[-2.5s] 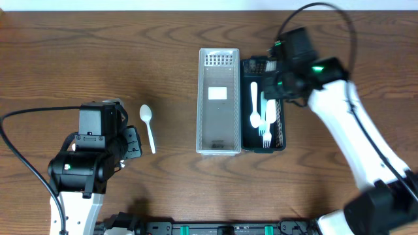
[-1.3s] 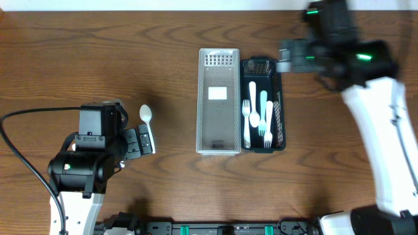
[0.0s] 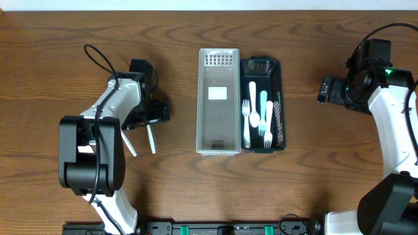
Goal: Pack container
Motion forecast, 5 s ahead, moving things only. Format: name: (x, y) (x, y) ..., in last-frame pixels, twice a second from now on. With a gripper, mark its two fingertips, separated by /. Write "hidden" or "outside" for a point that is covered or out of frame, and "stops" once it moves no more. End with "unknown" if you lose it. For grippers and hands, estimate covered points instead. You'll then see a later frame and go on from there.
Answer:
white plastic spoon: (148, 127) (148, 127) (150, 127) (156, 123) (163, 116) (204, 110) (220, 118) (221, 120) stops
robot's left gripper: (134, 126)/(162, 121) (140, 128)/(163, 123) (149, 129)/(154, 128) (152, 129)/(152, 129) (165, 111)/(165, 111) (221, 102)/(222, 102) (215, 112)/(227, 115) (150, 95)/(183, 94) (84, 120)/(113, 98) (108, 128)/(133, 111) (118, 134)/(142, 118)

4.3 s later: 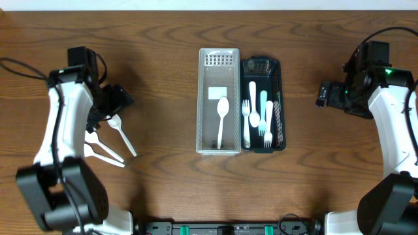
white plastic spoon: (121, 133) (121, 133) (121, 133) (125, 131) (126, 128) (126, 128) (126, 127) (144, 116) (175, 118) (207, 124) (213, 125)
robot's left gripper: (99, 124)/(125, 105) (114, 130)/(138, 113) (120, 140)/(143, 123) (126, 133)/(136, 126) (126, 130)/(135, 124) (125, 129)/(130, 125) (126, 128)/(127, 127) (139, 116)/(139, 115) (209, 105)/(210, 105) (209, 114)/(220, 117) (182, 90)/(203, 94)

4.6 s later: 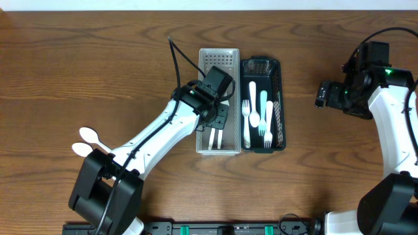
white plastic spoon: (101, 144) (101, 144) (101, 144) (101, 144) (101, 144) (101, 144) (103, 142) (106, 139) (113, 131) (157, 113) (212, 110)
robot's left gripper: (207, 114)/(221, 118) (153, 90)/(178, 89) (61, 133)/(85, 102) (86, 151)/(105, 124) (95, 149)/(113, 125) (97, 149)/(115, 125) (103, 144)/(109, 135) (106, 140)/(107, 139) (110, 140)/(111, 139) (155, 105)/(156, 104) (223, 104)/(224, 104)

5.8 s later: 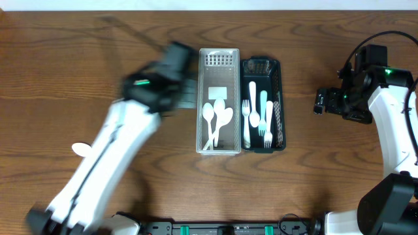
white plastic spoon: (97, 155) (97, 155) (97, 155) (97, 155) (97, 155) (97, 156) (105, 149) (171, 109) (218, 104) (226, 117) (226, 123)
robot's left gripper: (166, 91)/(185, 92) (51, 144)/(72, 115) (79, 166)/(93, 140) (87, 168)/(101, 145) (93, 159)/(99, 148) (96, 156)/(97, 153) (106, 152)/(106, 152) (178, 91)/(179, 91) (223, 105)/(224, 106) (212, 103)/(225, 109) (130, 67)/(167, 67)
robot's right gripper: (314, 108)/(347, 116) (314, 109)/(347, 116) (314, 109)/(347, 116) (314, 109)/(347, 117) (314, 109)/(347, 117) (314, 110)/(347, 117) (314, 109)/(347, 117) (314, 109)/(347, 117) (313, 109)/(346, 117) (313, 109)/(346, 116) (292, 83)/(324, 85)

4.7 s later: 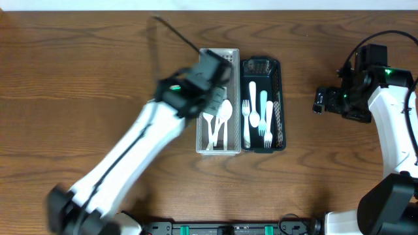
robot's left gripper: (194, 86)/(210, 92) (110, 65)/(147, 61) (96, 70)/(132, 64) (89, 115)/(128, 107) (101, 152)/(137, 146) (104, 163)/(139, 157) stops
robot's right gripper: (313, 106)/(346, 113) (280, 55)/(313, 52) (286, 60)/(320, 49) (306, 99)/(346, 92) (305, 143)/(342, 143) (300, 144)/(335, 143) (300, 144)/(335, 143) (306, 146)/(343, 144) (304, 130)/(340, 130) stops

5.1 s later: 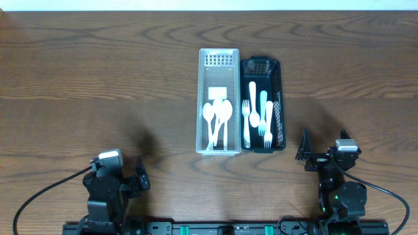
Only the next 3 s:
robot's left gripper: (104, 165)/(139, 159) (105, 144)/(141, 141) (121, 130)/(156, 136) stops

